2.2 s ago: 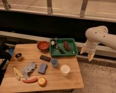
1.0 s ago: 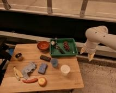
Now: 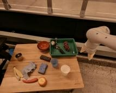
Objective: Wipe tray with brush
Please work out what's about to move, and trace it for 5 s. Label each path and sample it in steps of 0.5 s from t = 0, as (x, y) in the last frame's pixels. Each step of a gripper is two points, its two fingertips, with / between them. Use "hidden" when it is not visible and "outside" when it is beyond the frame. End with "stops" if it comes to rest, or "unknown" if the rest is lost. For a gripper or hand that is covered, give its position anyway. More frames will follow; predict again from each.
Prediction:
robot's right gripper: (83, 52)/(92, 60) (81, 45)/(90, 54) (79, 43)/(88, 52) (78, 42)/(87, 50) (65, 40)/(75, 44) (59, 39)/(69, 42) (60, 39)/(69, 43) (58, 40)/(67, 43) (56, 38)/(65, 41) (56, 39)/(64, 42) (56, 39)/(64, 42)

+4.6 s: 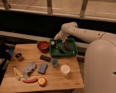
robot's right gripper: (56, 39)/(64, 42) (56, 40)/(64, 42) (55, 41)/(63, 43) (54, 41)/(62, 44) (54, 43)/(62, 44) (54, 44)/(63, 44) (55, 44)/(63, 45) (55, 45)/(63, 45) (55, 45)/(63, 46) (56, 46)/(64, 46) (56, 47)/(64, 47)

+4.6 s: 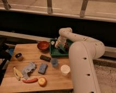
black dish brush: (58, 47) (58, 47) (58, 47) (58, 47) (57, 47) (56, 47) (57, 46) (59, 42) (61, 42) (63, 45) (63, 45)
robot's right gripper: (56, 46)/(64, 46) (56, 48)/(64, 48) (56, 49)/(63, 49) (56, 50)/(62, 50) (59, 49)/(60, 49) (59, 50)/(60, 50) (59, 49)/(60, 49) (61, 43)/(62, 43) (64, 44)/(64, 44) (66, 48)/(66, 48) (68, 48)/(68, 48)

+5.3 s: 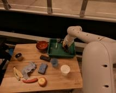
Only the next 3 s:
black dish brush: (63, 44) (57, 46) (56, 47) (58, 49) (60, 49) (57, 49) (59, 50)
robot's right gripper: (66, 46)/(67, 46) (60, 48)/(61, 48) (59, 49)/(60, 49) (61, 52)/(62, 52) (63, 51)/(64, 51) (60, 50)/(60, 50) (61, 53)/(62, 53)

